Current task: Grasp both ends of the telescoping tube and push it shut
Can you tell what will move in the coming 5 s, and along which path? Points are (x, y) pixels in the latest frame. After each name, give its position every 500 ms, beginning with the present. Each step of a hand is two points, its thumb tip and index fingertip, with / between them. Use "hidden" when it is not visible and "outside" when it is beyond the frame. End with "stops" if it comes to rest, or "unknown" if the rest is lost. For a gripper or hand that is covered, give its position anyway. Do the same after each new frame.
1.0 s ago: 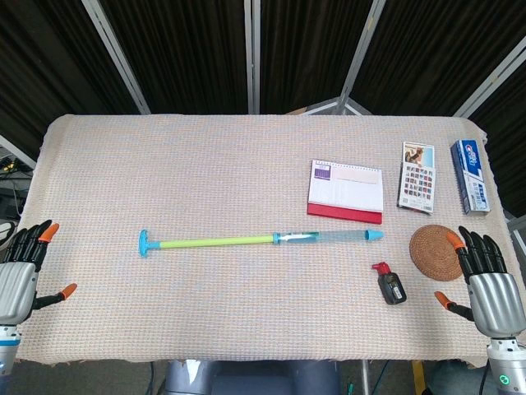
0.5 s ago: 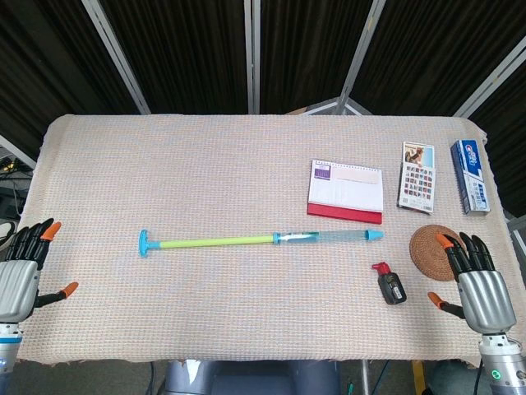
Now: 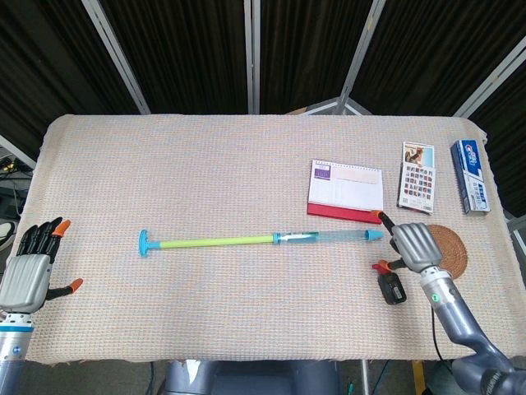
left robot hand: (81, 281)/(69, 221) (80, 279)/(68, 221) (81, 279)/(69, 221) (87, 277)/(78, 219) (115, 268)/(113, 217) (143, 254)/(147, 230) (153, 249)/(157, 238) (153, 249)/(157, 239) (154, 248)/(158, 238) (159, 245)/(163, 236) (175, 245)/(179, 235)
right robot hand: (380, 263)/(373, 211) (358, 249)/(350, 221) (355, 245)/(349, 225) (354, 245)/(350, 229) (352, 248)/(350, 234) (353, 248)/(351, 234) (353, 247)/(352, 233) (353, 246)/(351, 233) (353, 246)/(351, 233) (350, 245)/(348, 232) (338, 248)/(334, 234)

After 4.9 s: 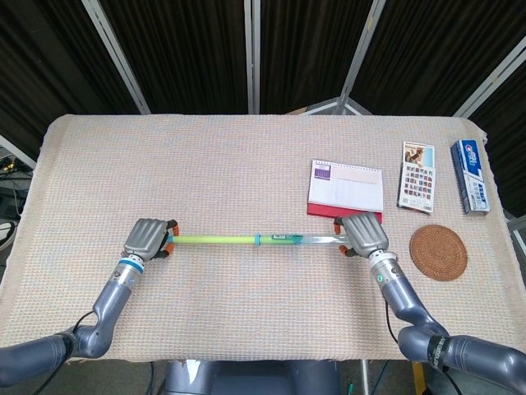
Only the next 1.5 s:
left robot hand: (172, 244)/(176, 235) (188, 246)/(193, 237) (201, 249)/(206, 239) (202, 249)/(209, 235)
right robot hand: (341, 247)/(338, 233) (325, 250)/(321, 236) (310, 251)/(306, 237) (308, 254)/(300, 230)

